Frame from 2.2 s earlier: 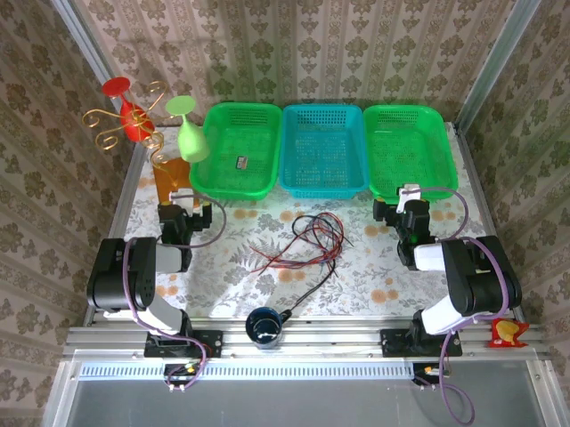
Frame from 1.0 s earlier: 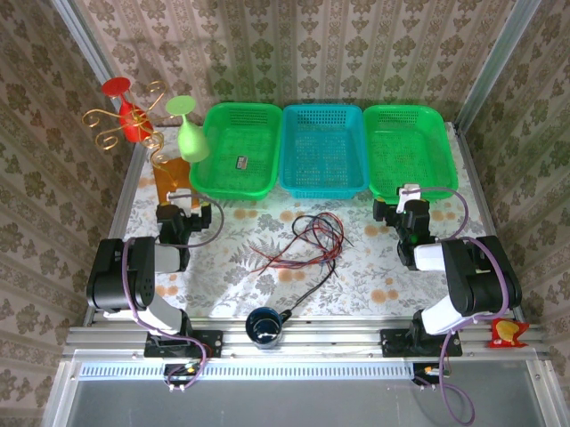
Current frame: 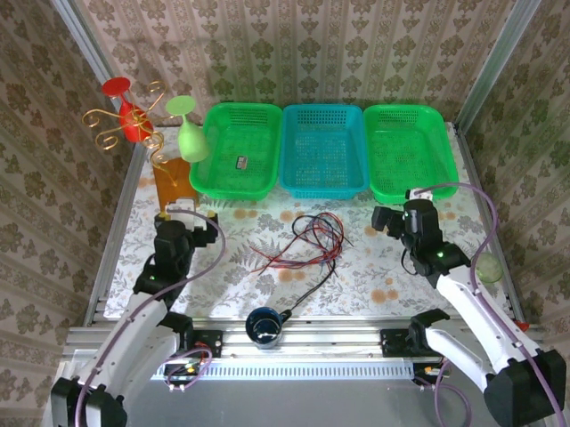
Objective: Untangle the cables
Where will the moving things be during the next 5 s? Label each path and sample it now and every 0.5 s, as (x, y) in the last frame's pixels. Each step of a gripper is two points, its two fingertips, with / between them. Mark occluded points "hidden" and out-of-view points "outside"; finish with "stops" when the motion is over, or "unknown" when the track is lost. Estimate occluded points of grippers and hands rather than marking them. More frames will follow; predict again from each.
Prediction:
thin black cable: (296, 240) (296, 240) (296, 240) (296, 240) (296, 240) (296, 240) (296, 231) (297, 212) (298, 192) (298, 198) (298, 201)
red cable: (294, 242) (294, 242) (294, 242) (294, 242) (294, 242) (293, 241) (292, 232) (292, 211) (292, 190) (292, 196) (292, 198)
robot's left gripper: (173, 212)/(208, 213) (202, 233)/(235, 236) (217, 237)/(248, 240) (221, 236)/(252, 239) (221, 236)/(252, 239) (215, 237)/(247, 238) (212, 235)/(244, 236) (197, 225)/(230, 225) (205, 208)/(234, 213) (229, 201)/(242, 199) (240, 200)/(246, 199)
robot's right gripper: (381, 210)/(414, 216) (323, 221)/(349, 241) (288, 227)/(301, 243) (288, 228)/(298, 242) (291, 235)/(296, 242) (295, 238)/(295, 238) (293, 230)/(294, 230) (282, 187)/(282, 188) (299, 165)/(300, 166) (306, 174)/(307, 174) (301, 175)/(301, 175)

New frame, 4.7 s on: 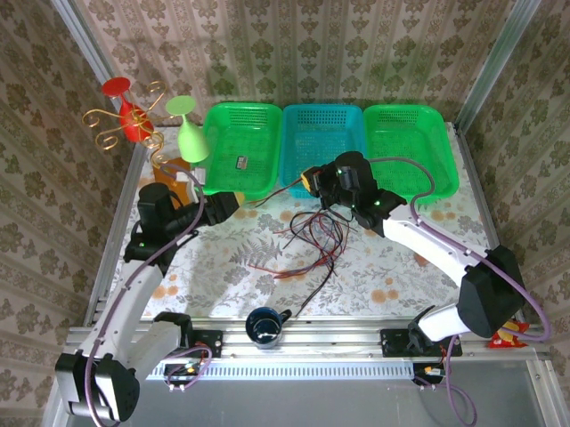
thin black cable: (298, 201) (298, 201) (295, 208) (288, 219) (282, 231) (280, 233) (280, 234) (280, 234) (280, 234) (278, 226) (287, 181)
red cable: (292, 198) (292, 198) (288, 205) (282, 217) (276, 229) (274, 231) (274, 231) (274, 231) (274, 231) (268, 225) (258, 192)
robot's left gripper: (235, 197)/(243, 196) (246, 203)/(250, 202) (250, 203)/(251, 203) (248, 201)/(248, 201) (247, 201)/(247, 201) (248, 202)/(248, 202) (248, 202)/(248, 202) (248, 204)/(248, 204) (248, 205)/(248, 205) (239, 210)/(239, 210) (212, 201)/(212, 201)
robot's right gripper: (303, 175)/(304, 176) (300, 175)/(301, 176) (300, 175)/(300, 175) (294, 167)/(298, 187) (265, 192)/(269, 207) (257, 196)/(259, 201) (256, 196)/(257, 203) (259, 198)/(260, 204) (261, 201)/(261, 202) (267, 194)/(267, 194) (314, 160)/(314, 160)

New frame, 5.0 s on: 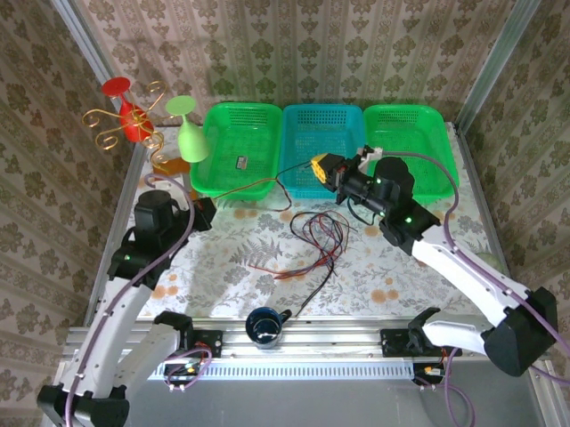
thin black cable: (287, 181) (316, 168) (330, 172) (378, 175) (421, 165) (433, 112) (410, 116) (393, 157) stops
red cable: (258, 192) (254, 174) (251, 181) (229, 218) (218, 247) (243, 240) (243, 240) (243, 240) (243, 240) (241, 222) (238, 201)
robot's left gripper: (212, 201)/(212, 201) (201, 182)/(201, 182) (160, 186)/(160, 186) (121, 204)/(121, 204) (166, 194)/(166, 194) (188, 196)/(188, 196) (189, 198)/(189, 198) (194, 198)/(194, 198) (196, 195)/(196, 195) (195, 185)/(195, 185) (186, 143)/(186, 143)
robot's right gripper: (314, 160)/(314, 160) (362, 156)/(362, 157) (403, 157)/(403, 158) (438, 165)/(438, 165) (452, 108)/(453, 109) (462, 18)/(462, 19) (429, 80)/(429, 80) (409, 157)/(409, 158) (400, 177)/(401, 177) (399, 175)/(406, 185) (406, 143)/(425, 168)

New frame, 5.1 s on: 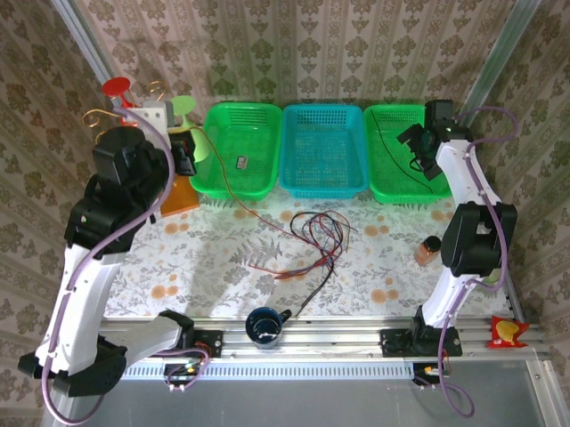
red cable: (237, 194) (224, 121) (227, 92) (259, 110) (254, 142) (247, 142) (244, 144) stops
orange-red cable: (326, 246) (326, 246) (326, 246) (326, 246) (326, 246) (326, 246) (326, 246) (326, 246) (326, 246) (326, 246) (330, 233)
blue cable: (324, 246) (324, 246) (324, 246) (324, 246) (324, 246) (324, 246) (324, 246) (324, 246) (324, 246) (324, 246) (329, 235)
robot's left gripper: (187, 132)/(187, 132) (181, 45)/(181, 45) outside (219, 75)/(219, 75) (258, 153)/(258, 153) (247, 164)/(257, 168) (243, 137)/(270, 145) (252, 181)/(278, 186) (261, 202)/(286, 204) (256, 187)/(281, 186) (262, 184)/(287, 184)
robot's right gripper: (407, 143)/(426, 168) (399, 154)/(418, 181) (388, 156)/(407, 182) (386, 156)/(405, 182) (387, 154)/(406, 180) (388, 155)/(407, 182) (376, 180)/(398, 202) (358, 237)/(376, 246) (346, 242)/(357, 247) (347, 245)/(351, 247) (349, 214)/(349, 214)

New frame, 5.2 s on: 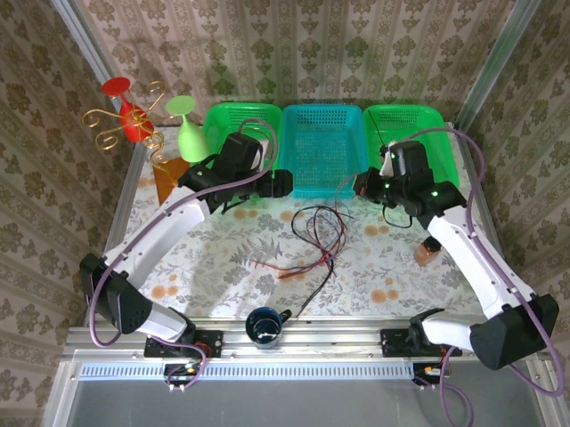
orange-red cable: (333, 224) (350, 193) (363, 167) (359, 167) (355, 167) (353, 167) (351, 166) (349, 166) (348, 168) (327, 170) (292, 168)
blue cable: (332, 227) (348, 201) (360, 180) (357, 181) (354, 181) (352, 182) (351, 183) (349, 183) (348, 184) (342, 179) (336, 168)
robot's left gripper: (263, 182)/(288, 183) (267, 173)/(292, 176) (283, 164)/(306, 170) (323, 137)/(343, 146) (356, 135)/(356, 135) (353, 132)/(354, 133) (350, 122)/(350, 122) (355, 132)/(355, 132) (361, 139)/(361, 139) (332, 140)/(332, 140) (281, 150)/(281, 150)
robot's right gripper: (355, 185)/(356, 185) (363, 143)/(364, 144) (372, 119)/(372, 120) (363, 123)/(363, 123) (361, 132)/(361, 132) (369, 138)/(380, 147) (371, 149)/(380, 162) (357, 151)/(358, 176) (328, 162)/(327, 174) (356, 156)/(356, 157) (392, 151)/(392, 152)

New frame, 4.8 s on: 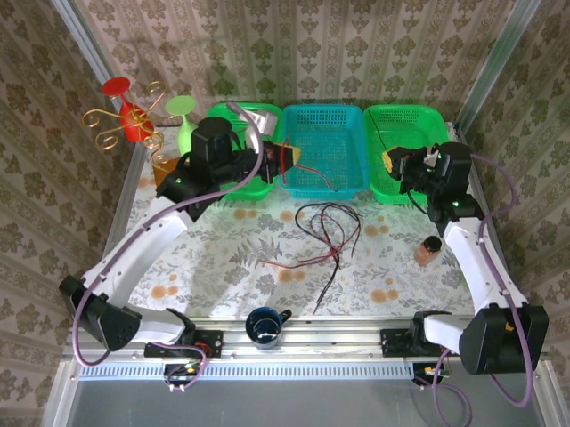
orange-red cable: (299, 168) (281, 169) (265, 169) (251, 168) (231, 174) (201, 179) (191, 190) (208, 210) (217, 220) stops
blue cable: (338, 169) (334, 165) (341, 166) (352, 169) (364, 176) (382, 201) (397, 189) (384, 128) (361, 114) (343, 137) (325, 160)
robot's left gripper: (298, 151)/(298, 151) (264, 153)/(264, 153) (230, 154)/(230, 154) (208, 151)/(208, 151) (182, 163)/(182, 163) (149, 172)/(149, 172) (157, 176)/(157, 176) (187, 189)/(187, 189) (195, 198)/(195, 198) stops
robot's right gripper: (385, 152)/(385, 153) (401, 150)/(401, 151) (412, 151)/(412, 152) (424, 156)/(424, 157) (432, 160)/(432, 161) (436, 165)/(436, 165) (437, 160)/(437, 161) (413, 90)/(413, 91) outside/(394, 1) (324, 89)/(325, 90) (323, 172)/(324, 172)

